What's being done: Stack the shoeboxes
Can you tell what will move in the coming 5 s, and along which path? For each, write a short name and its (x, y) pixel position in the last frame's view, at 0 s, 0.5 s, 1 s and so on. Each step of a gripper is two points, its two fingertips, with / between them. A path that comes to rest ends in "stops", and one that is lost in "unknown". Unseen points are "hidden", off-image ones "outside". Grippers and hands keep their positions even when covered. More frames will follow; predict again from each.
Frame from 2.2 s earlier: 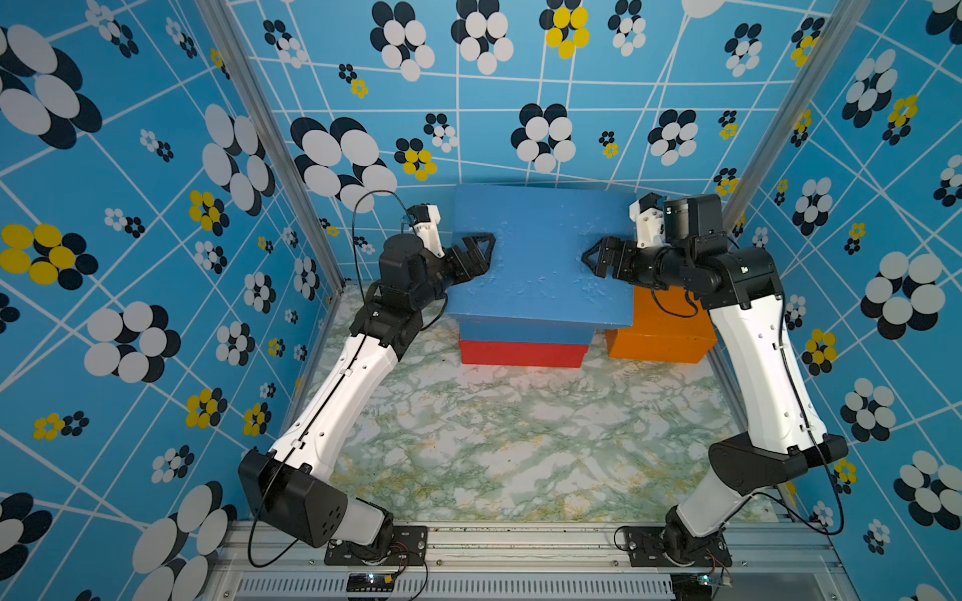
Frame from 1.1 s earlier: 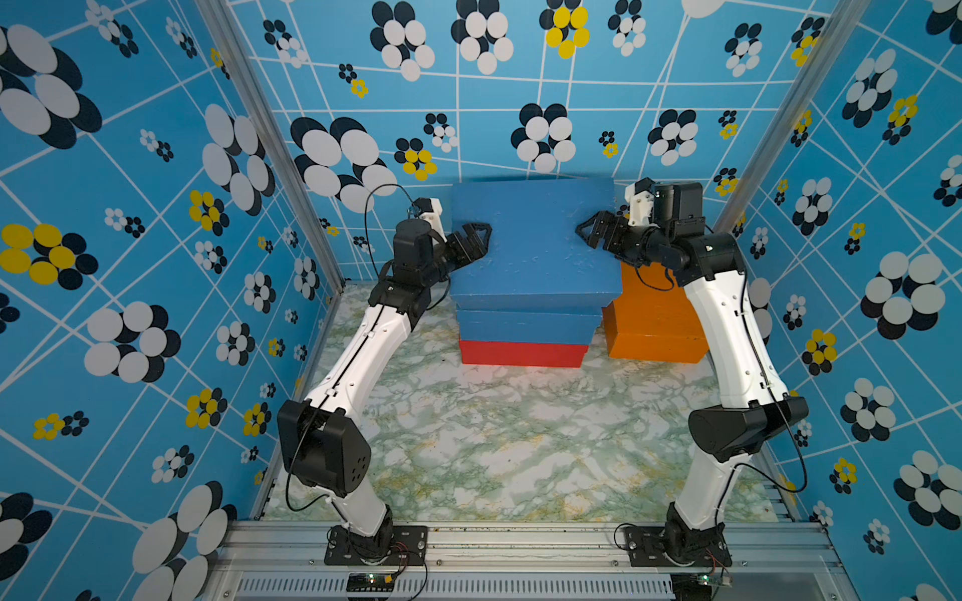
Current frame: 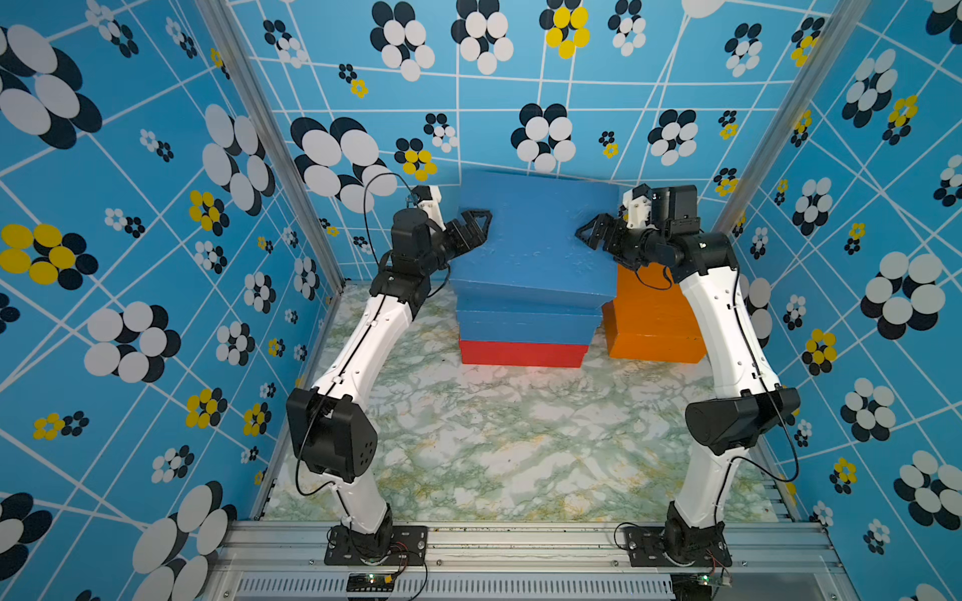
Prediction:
blue shoebox: (535, 242) (534, 243) (534, 245) (532, 249) (529, 254) (529, 254) (528, 254) stops

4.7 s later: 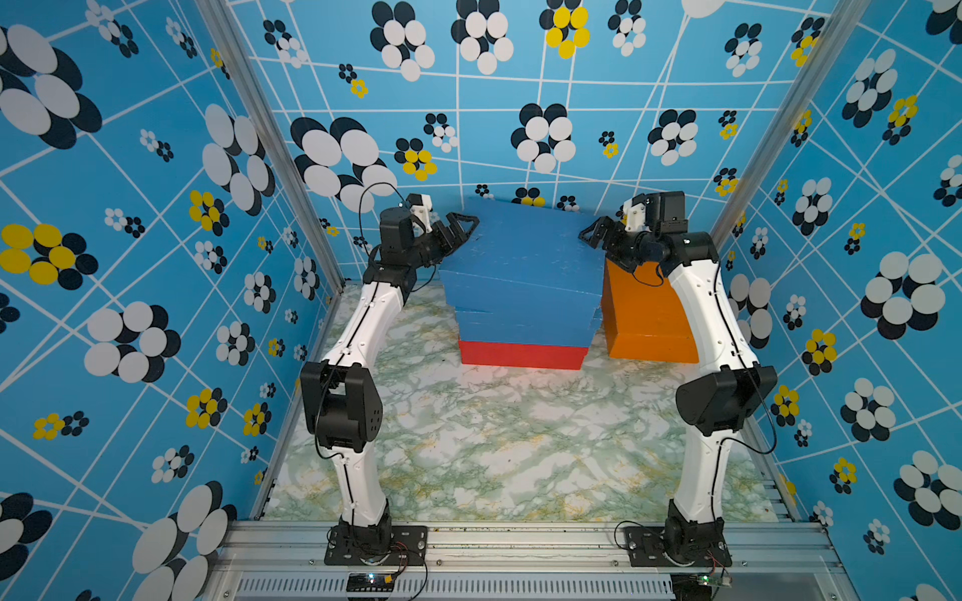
robot's left gripper: (462, 240)/(487, 227) (462, 240)/(486, 226) (458, 239)/(478, 221) (454, 238)/(471, 220) (448, 240)/(468, 222) (438, 251)/(459, 232) (424, 249)/(445, 227) (424, 250)/(444, 230) (426, 254)/(445, 234) (427, 244)/(444, 224) (435, 258)/(451, 239)
robot's right gripper: (579, 238)/(603, 256) (580, 236)/(605, 255) (582, 235)/(607, 254) (582, 235)/(608, 254) (583, 236)/(609, 253) (585, 236)/(612, 253) (592, 235)/(620, 252) (596, 250)/(631, 261) (576, 307)/(613, 310) (562, 314)/(599, 316) (561, 302)/(599, 303)

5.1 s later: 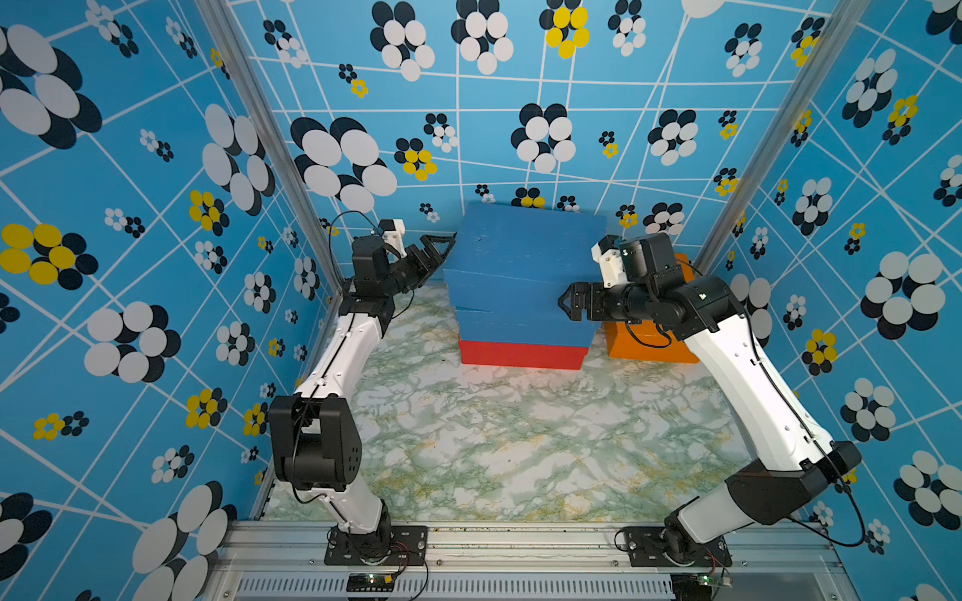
robot's left gripper: (437, 259)/(453, 239) (445, 259)/(461, 241) (445, 258)/(462, 240) (451, 259)/(468, 242) (450, 263)/(468, 246) (452, 262)/(469, 245) (450, 264)/(468, 247) (435, 260)/(453, 244) (428, 283)/(447, 267) (424, 300)/(445, 284) (421, 302)/(442, 287)
robot's right gripper: (561, 302)/(599, 302) (567, 298)/(606, 300) (572, 294)/(611, 297) (575, 291)/(613, 295) (576, 290)/(614, 294) (576, 288)/(614, 293) (578, 288)/(616, 292) (609, 300)/(650, 308) (627, 350)/(667, 362) (639, 336)/(677, 353) (645, 318)/(679, 335)

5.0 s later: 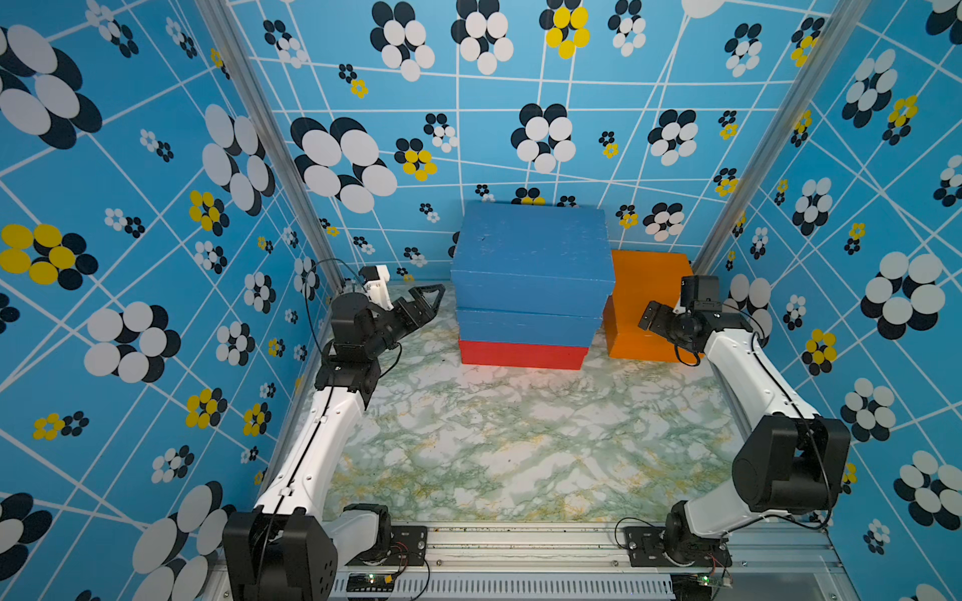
orange shoebox: (655, 305) (655, 305) (655, 305) (655, 305) (655, 305) (655, 305) (656, 311) (659, 326) (660, 338) (662, 346) (663, 350)
robot's right gripper: (645, 318)/(679, 335) (645, 311)/(677, 328) (649, 314)/(680, 332) (651, 335)/(683, 354) (659, 332)/(686, 354) (664, 305)/(688, 326) (658, 311)/(681, 331) (655, 327)/(679, 347) (654, 369)/(683, 393) (655, 347)/(688, 370) (647, 364)/(680, 385)

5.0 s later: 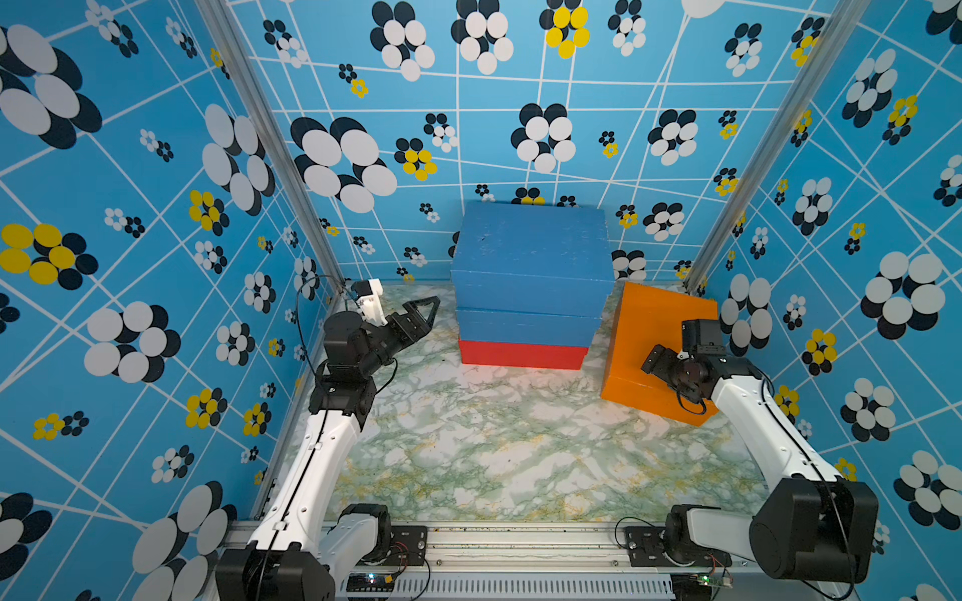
orange shoebox: (663, 350) (663, 350) (663, 350) (655, 359) (641, 373) (635, 389) stops
robot's left gripper: (416, 313)/(437, 299) (416, 313)/(437, 299) (415, 312)/(436, 298) (415, 312)/(436, 298) (415, 314)/(436, 300) (414, 314)/(435, 300) (417, 325)/(439, 312) (462, 349)/(489, 348) (511, 382)/(543, 390) (544, 403)/(576, 411) (566, 404)/(596, 408)
robot's right gripper: (647, 364)/(680, 385) (640, 387)/(674, 407) (639, 367)/(673, 386) (626, 369)/(660, 385) (589, 391)/(624, 403) (552, 383)/(592, 391) (631, 334)/(671, 352) (670, 332)/(705, 354) (674, 326)/(706, 347) (670, 320)/(700, 340) (664, 331)/(693, 351)

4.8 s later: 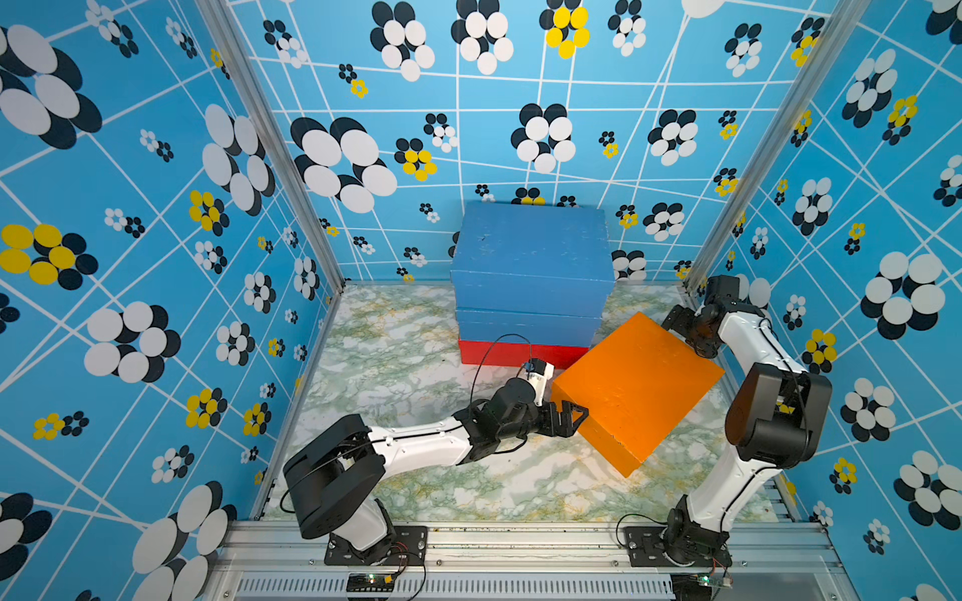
orange shoebox: (634, 389) (631, 393) (630, 394) (630, 394) (630, 394) (612, 409) (580, 419) (560, 426) (544, 428) stops
robot's left gripper: (557, 407)/(588, 412) (566, 406)/(596, 408) (560, 410)/(590, 412) (556, 405)/(587, 408) (551, 408)/(582, 410) (535, 406)/(567, 407) (501, 402)/(533, 398) (476, 401)/(507, 395) (461, 402)/(492, 394) (453, 408)/(483, 400) (464, 421)/(494, 413)
robot's right gripper: (666, 326)/(696, 346) (665, 338)/(695, 359) (643, 348)/(675, 365) (666, 324)/(699, 342) (659, 334)/(689, 353) (642, 359)/(674, 377) (610, 383)/(645, 396) (591, 398)/(626, 408) (576, 405)/(611, 414) stops

